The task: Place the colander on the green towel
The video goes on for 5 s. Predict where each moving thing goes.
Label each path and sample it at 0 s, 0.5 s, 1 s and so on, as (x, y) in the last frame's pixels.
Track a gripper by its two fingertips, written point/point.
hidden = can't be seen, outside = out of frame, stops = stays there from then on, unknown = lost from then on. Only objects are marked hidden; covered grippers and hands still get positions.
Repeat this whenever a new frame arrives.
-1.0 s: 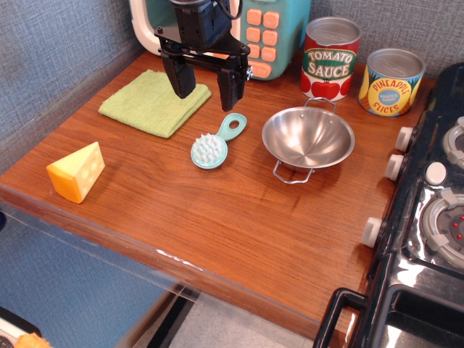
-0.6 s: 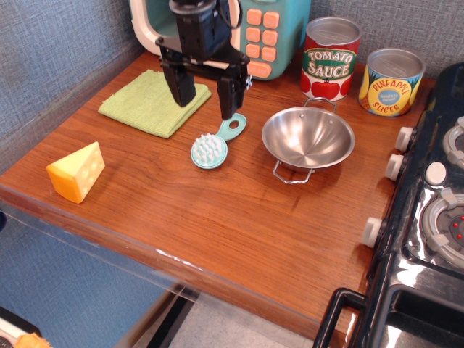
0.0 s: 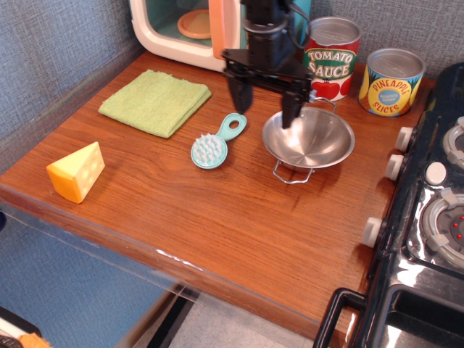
metal colander: (308, 140) (306, 137) (302, 128) (311, 135) (322, 149) (297, 135) (232, 107) (197, 88) (162, 70) (152, 80) (143, 88)
black robot gripper: (242, 112)/(287, 128) (248, 126)/(292, 139) (247, 134)/(285, 142) (262, 135)/(285, 141) (274, 137)/(283, 141) (254, 118)/(263, 121) (189, 95)/(198, 98) (155, 79)/(164, 81) (120, 64)/(130, 65) (112, 73)/(125, 73) (108, 69)/(141, 67)

